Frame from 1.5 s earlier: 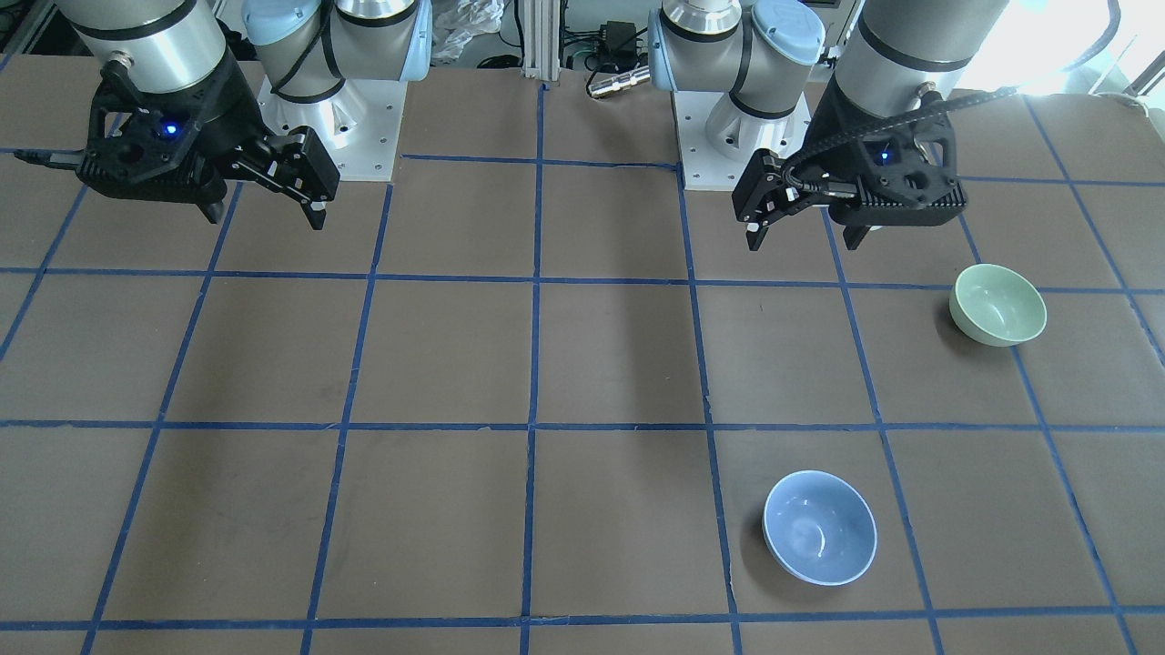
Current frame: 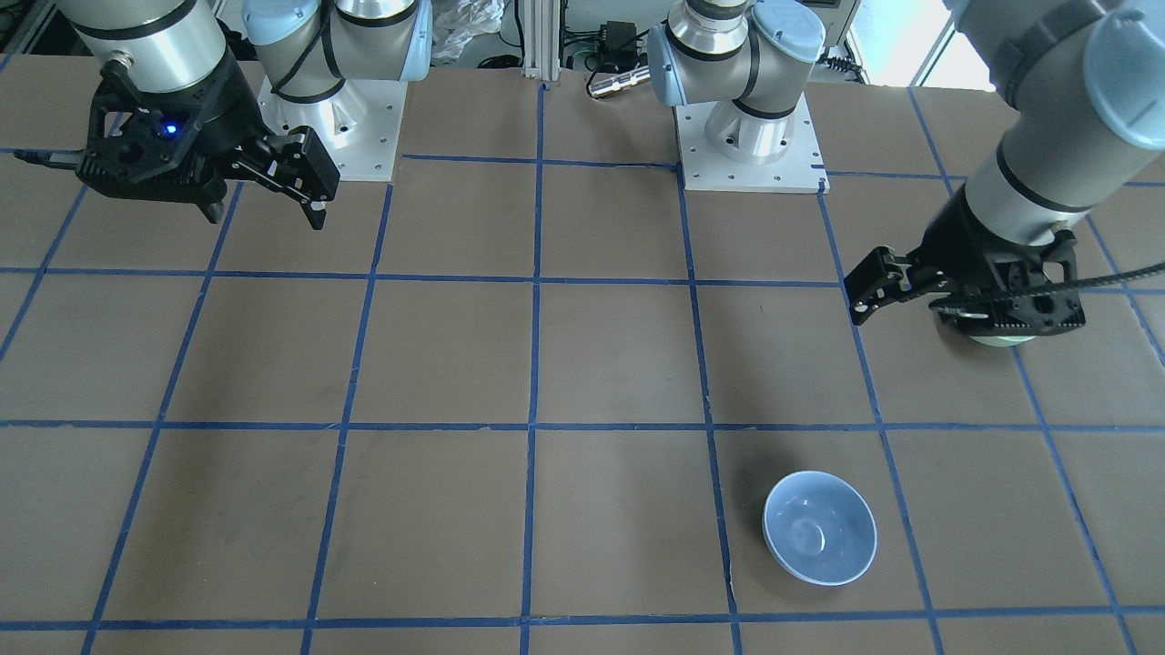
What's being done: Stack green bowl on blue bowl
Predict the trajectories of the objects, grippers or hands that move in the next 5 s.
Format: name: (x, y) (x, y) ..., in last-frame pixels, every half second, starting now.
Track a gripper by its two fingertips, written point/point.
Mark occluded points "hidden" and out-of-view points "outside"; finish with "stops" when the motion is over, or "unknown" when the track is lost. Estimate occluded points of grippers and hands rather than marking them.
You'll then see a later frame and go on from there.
green bowl: (997, 306) (997, 306) (997, 306) (997, 306) (998, 306) (1000, 304) (1001, 302) (991, 316) (942, 380) (894, 444) (851, 480)
robot's left gripper: (944, 326)/(865, 327) (1039, 339)/(970, 336) (1106, 290)/(1045, 281) (1081, 269)/(1028, 263) (1056, 286)/(1004, 281) (1042, 303)/(1006, 299) (1027, 304)/(1024, 304) (1058, 331)/(1054, 331) (1027, 393)/(1024, 392) (937, 447)/(933, 447) (892, 486)/(889, 487)

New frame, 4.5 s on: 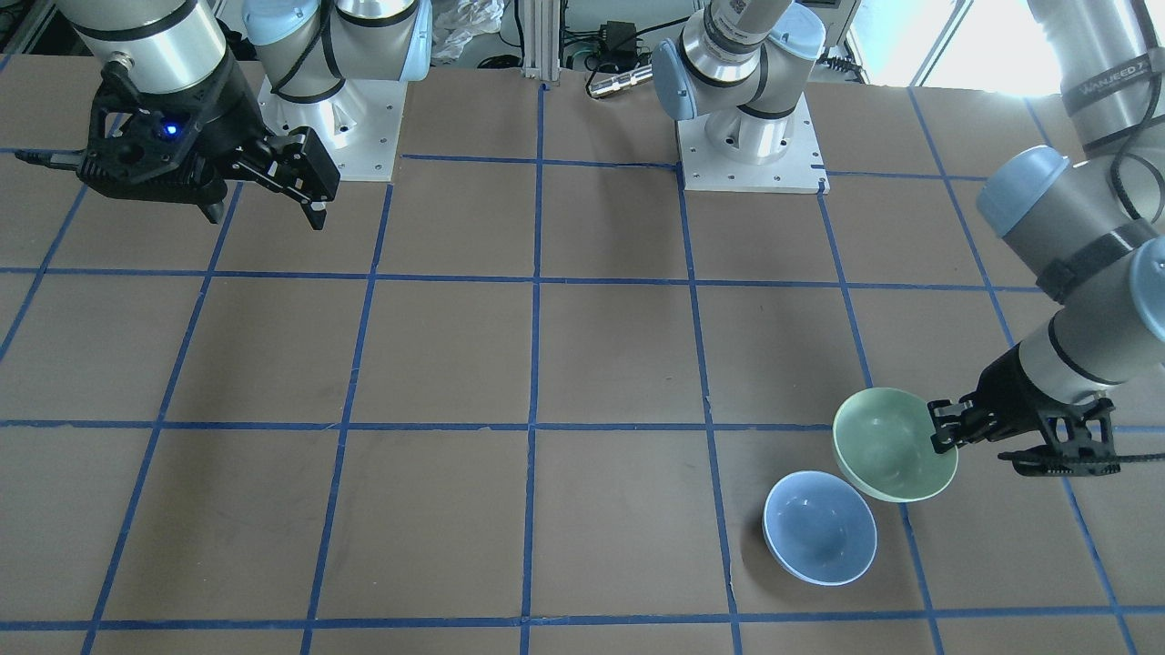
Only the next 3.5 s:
green bowl: (894, 444) (851, 480) (832, 501) (829, 510) (825, 520) stops
robot's left gripper: (937, 447)/(933, 447) (892, 486)/(889, 487) (874, 491)/(869, 492) (889, 489)/(853, 493) (892, 467)/(825, 472) (838, 360)/(762, 367) (829, 264)/(747, 269) (835, 242)/(751, 246)

